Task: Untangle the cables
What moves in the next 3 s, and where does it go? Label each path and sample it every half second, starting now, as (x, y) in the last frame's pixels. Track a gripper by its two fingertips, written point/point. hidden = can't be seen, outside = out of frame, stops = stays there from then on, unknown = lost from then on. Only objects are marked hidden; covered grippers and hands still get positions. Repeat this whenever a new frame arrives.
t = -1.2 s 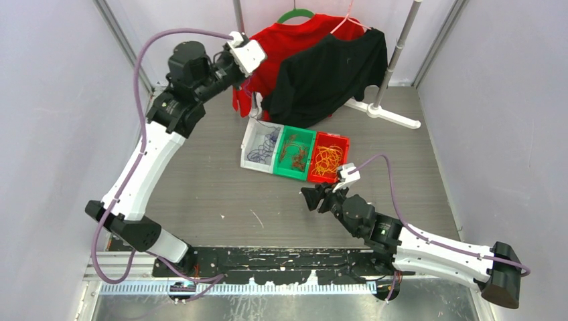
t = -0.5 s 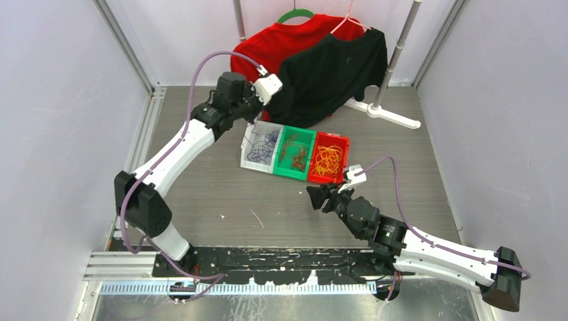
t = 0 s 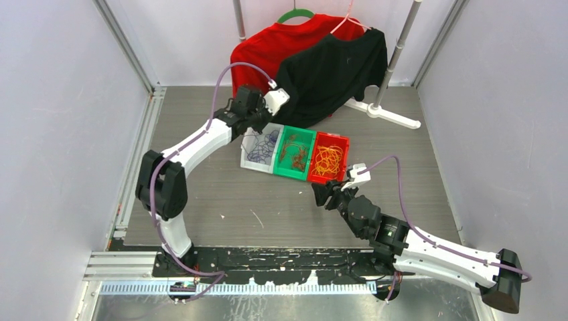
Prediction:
robot's left gripper: (267, 121)/(268, 121) (269, 133)/(270, 134) (267, 121)/(277, 134) (225, 121)/(243, 136) (197, 164)/(218, 166) (196, 164)/(218, 167) (195, 154)/(218, 157)
robot's right gripper: (313, 183)/(326, 181) (318, 183)/(331, 181) (319, 179)/(333, 178) (349, 157)/(376, 165) (390, 159)/(412, 176) (373, 157)/(396, 167) (372, 151)/(395, 160)

